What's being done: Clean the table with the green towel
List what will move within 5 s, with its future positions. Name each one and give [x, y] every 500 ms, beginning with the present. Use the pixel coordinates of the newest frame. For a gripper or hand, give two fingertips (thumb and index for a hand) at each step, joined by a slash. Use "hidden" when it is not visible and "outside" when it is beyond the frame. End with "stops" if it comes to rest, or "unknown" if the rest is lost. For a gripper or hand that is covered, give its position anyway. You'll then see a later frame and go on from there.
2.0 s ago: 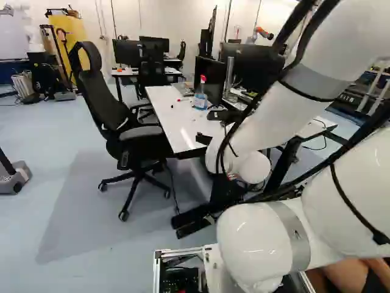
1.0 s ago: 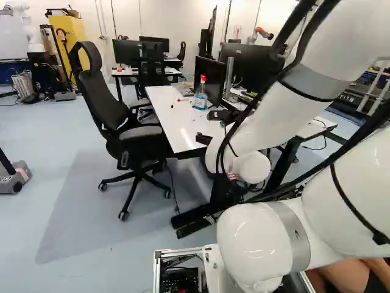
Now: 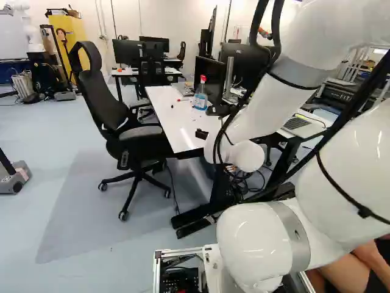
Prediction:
black robot gripper: [197, 132]/[207, 111] [200, 126]/[214, 105] [208, 121]/[222, 98] [217, 115]/[230, 93] [229, 112]/[245, 97] [234, 112]/[256, 104] [231, 114]/[260, 112] [230, 116]/[258, 114] [228, 118]/[256, 117] [227, 120]/[255, 120] [228, 122]/[255, 122]
human hand on the right: outside outside outside outside outside [363, 224]/[364, 217] [362, 224]/[354, 214] [362, 224]/[353, 216] [362, 224]/[351, 217] stops

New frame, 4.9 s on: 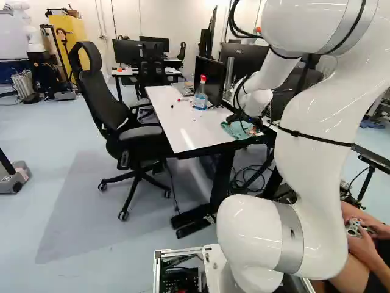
green towel: [239, 129] [239, 129] [239, 129] [239, 129] [236, 127] [231, 121] [223, 118] [215, 117] [212, 116] [208, 115] [207, 114]
black robot gripper: [228, 122]/[255, 122] [228, 122]/[255, 122] [235, 125]/[243, 125] [238, 125]/[241, 125] [237, 122]/[241, 122] [232, 115]/[236, 115] [224, 111]/[228, 111] [216, 109]/[219, 109] [212, 108]/[216, 108] [209, 108]/[212, 108] [207, 107]/[210, 107]

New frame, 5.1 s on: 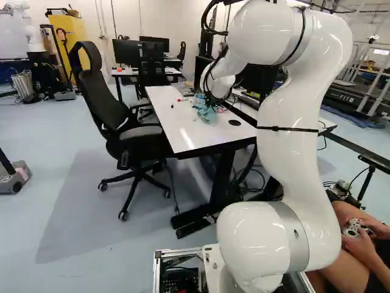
green towel: [207, 114] [207, 115] [207, 115] [207, 116] [206, 117] [206, 117] [206, 117] [205, 116] [203, 116] [201, 115] [196, 116]
black robot gripper: [207, 107]/[210, 107] [206, 109]/[210, 109] [206, 111]/[210, 111] [206, 112]/[210, 112] [206, 113]/[210, 113] [206, 113]/[209, 113] [205, 113]/[209, 113] [204, 113]/[208, 113] [203, 113]/[206, 113] [201, 112]/[204, 112] [195, 113]/[199, 113]

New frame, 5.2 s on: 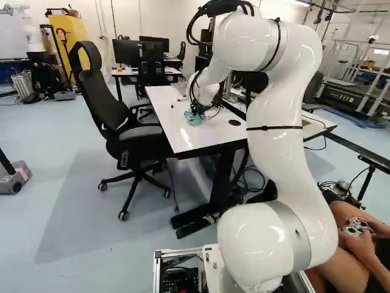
green towel: [194, 117] [197, 119] [204, 119] [206, 118] [202, 116] [195, 116] [193, 118] [194, 120] [201, 119] [203, 120] [203, 122]
black robot gripper: [193, 114]/[197, 114] [197, 116]/[201, 116] [204, 116]/[208, 116] [206, 115]/[210, 115] [202, 113]/[206, 113] [195, 113]/[198, 113] [193, 114]/[196, 114] [194, 116]/[198, 116] [201, 116]/[205, 116] stops

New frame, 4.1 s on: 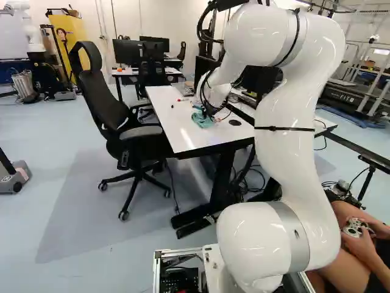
green towel: [203, 119] [203, 121] [203, 122] [204, 124] [202, 125] [201, 126] [204, 126] [211, 126] [219, 126] [227, 126] [233, 126]
black robot gripper: [204, 116]/[207, 116] [203, 116]/[207, 116] [203, 116]/[207, 116] [203, 117]/[207, 117] [201, 117]/[205, 117] [200, 118]/[204, 118] [203, 118]/[207, 118] [210, 118]/[214, 118] [219, 118]/[222, 118] [227, 118]/[231, 118] [233, 118]/[236, 118]

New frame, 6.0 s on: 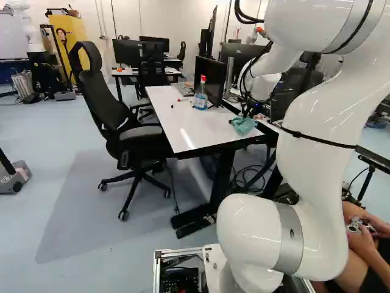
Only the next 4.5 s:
black robot gripper: [244, 117]/[247, 117] [238, 114]/[254, 114] [233, 111]/[261, 112] [232, 111]/[261, 112] [230, 112]/[259, 113] [224, 115]/[251, 111] [215, 120]/[237, 106] [207, 124]/[223, 101] [201, 130]/[214, 107] [198, 134]/[209, 113]
human hand on the right: [364, 218]/[352, 214] [363, 217]/[352, 213] [361, 217]/[352, 212] [361, 215]/[352, 215] [363, 214]/[352, 219] [366, 218]/[356, 220] [371, 226]/[366, 222] [377, 233]/[376, 224] outside outside

